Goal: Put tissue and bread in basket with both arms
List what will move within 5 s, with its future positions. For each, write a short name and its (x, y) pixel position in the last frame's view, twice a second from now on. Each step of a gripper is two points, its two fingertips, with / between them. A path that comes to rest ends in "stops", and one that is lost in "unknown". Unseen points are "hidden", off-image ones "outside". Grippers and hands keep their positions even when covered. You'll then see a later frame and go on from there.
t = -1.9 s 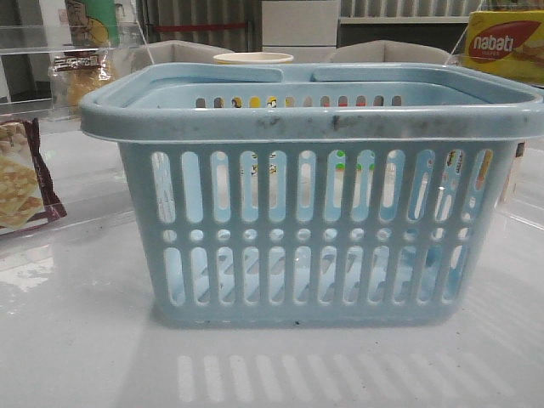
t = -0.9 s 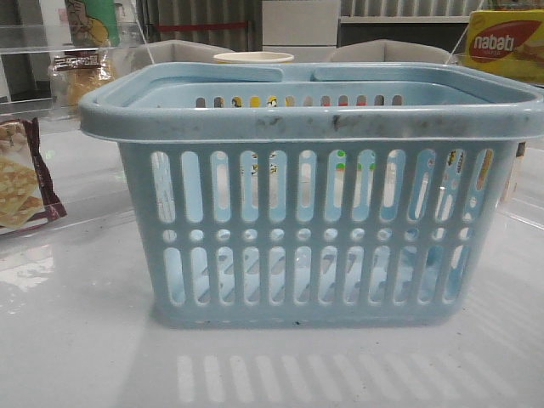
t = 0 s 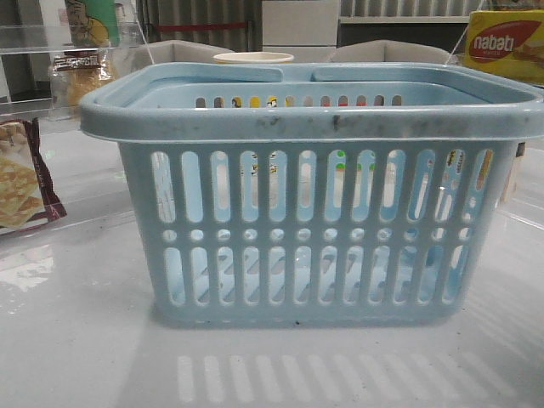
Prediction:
small dark tissue pack: hidden hidden hidden hidden hidden hidden hidden hidden (335, 78) (370, 193) (410, 272)
robot's right gripper: outside outside outside outside outside outside outside outside outside (332, 27)/(388, 25) outside

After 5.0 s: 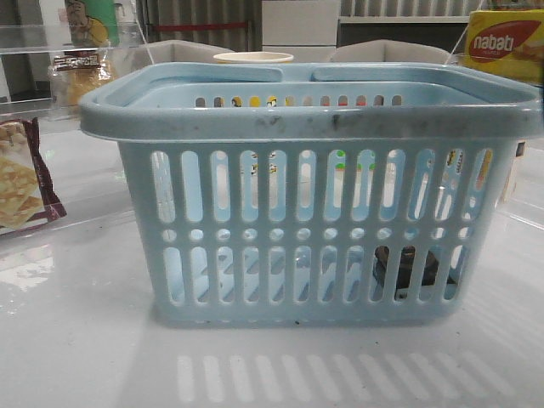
bread in clear wrapper: (82, 80) (82, 80) (82, 80) (82, 80) (82, 80) (77, 56) (69, 19) (165, 21) (290, 124) (291, 211) (291, 216)
robot's left gripper: outside outside outside outside/(21, 61) (19, 56)/(77, 57) (60, 83)/(105, 84) (67, 55)/(82, 55) outside (265, 59)/(290, 57) (202, 9)/(237, 0) outside

